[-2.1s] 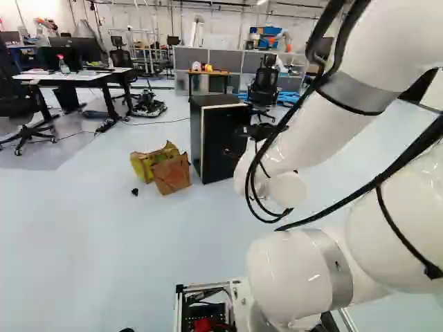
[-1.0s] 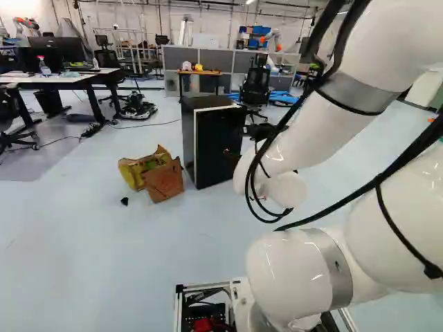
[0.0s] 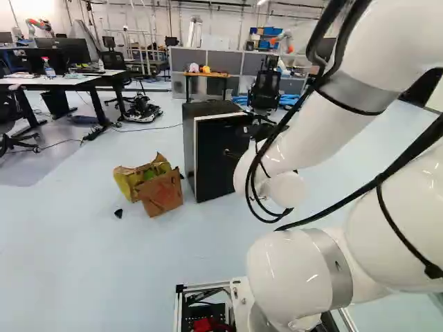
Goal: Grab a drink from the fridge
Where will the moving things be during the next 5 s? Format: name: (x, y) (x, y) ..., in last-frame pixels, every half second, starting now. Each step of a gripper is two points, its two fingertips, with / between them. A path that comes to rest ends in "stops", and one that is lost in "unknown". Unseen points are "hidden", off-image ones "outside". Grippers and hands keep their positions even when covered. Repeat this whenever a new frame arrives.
black mini fridge door: (221, 156) (227, 162) (233, 167) (238, 172) (243, 175) (244, 176) stops
robot's right gripper: (227, 150)/(257, 150) (227, 150)/(257, 150) (227, 150)/(257, 150) (227, 150)/(257, 150) (227, 150)/(257, 150) (227, 150)/(257, 150) (227, 150)/(257, 150) (227, 150)/(257, 150) (226, 150)/(256, 150) (221, 146)/(251, 148) (219, 141)/(248, 145)

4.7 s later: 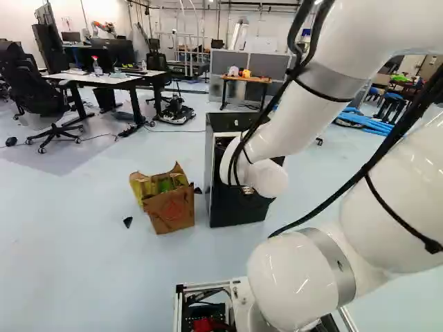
robot's right gripper: (220, 144)/(249, 146) (218, 141)/(247, 145) (215, 143)/(244, 149) (212, 145)/(240, 151) (208, 145)/(236, 151) (205, 145)/(232, 151) (203, 145)/(229, 151) (207, 145)/(231, 153) (207, 143)/(231, 151) (209, 142)/(232, 150) (211, 140)/(234, 150)

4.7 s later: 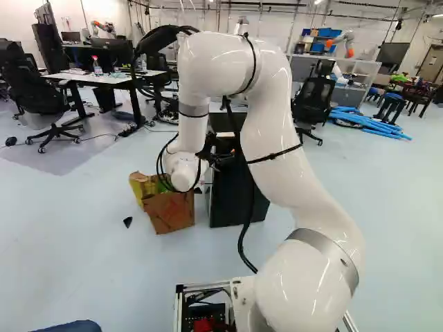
black mini fridge door: (246, 178) (246, 178) (246, 178) (246, 179) (247, 181) (247, 183) (248, 185) (249, 189) (251, 192) (255, 197) (260, 202)
robot's right gripper: (210, 141)/(233, 150) (213, 140)/(235, 149) (216, 140)/(238, 150) (217, 140)/(239, 150) (219, 142)/(241, 152) (220, 144)/(243, 154) (222, 147)/(246, 156) (226, 150)/(250, 160) (232, 155)/(257, 166) (239, 160)/(265, 172) (249, 167)/(277, 180)

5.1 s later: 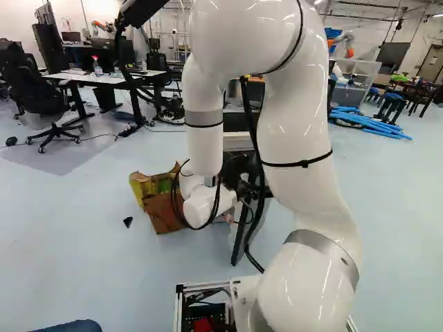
black mini fridge door: (262, 203) (267, 205) (272, 207) (277, 208) (283, 209) (288, 210) (292, 209) (297, 208) (302, 206) (307, 203) (310, 201)
robot's right gripper: (251, 168)/(279, 182) (264, 175)/(295, 190) (272, 176)/(303, 193) (280, 175)/(309, 195) (291, 177)/(316, 201) (304, 180)/(323, 208) (316, 184)/(329, 213) (323, 184)/(329, 213) (327, 179)/(329, 207) (329, 176)/(327, 202) (329, 173)/(324, 198)

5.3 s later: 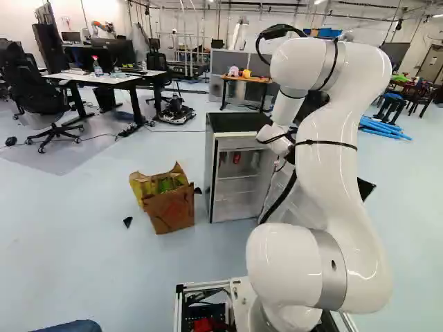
robot's right gripper: (330, 171)/(324, 195) (334, 169)/(326, 192) (334, 168)/(330, 192) (330, 162)/(336, 187) (319, 156)/(335, 179) (304, 151)/(327, 171) (287, 148)/(314, 164) (271, 143)/(299, 154) (254, 145)/(281, 152) (239, 154)/(265, 156) (233, 160)/(257, 161)

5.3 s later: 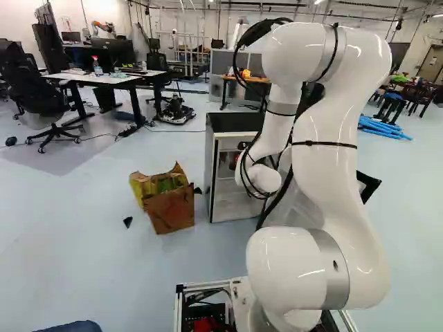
robot's right gripper: (233, 164)/(256, 164) (233, 167)/(255, 168) (231, 167)/(253, 168) (231, 168)/(252, 169) (230, 171)/(251, 171) (229, 172)/(249, 172) (230, 170)/(250, 171) (231, 169)/(250, 169) (230, 169)/(249, 168) (227, 170)/(246, 168) (225, 170)/(243, 167)

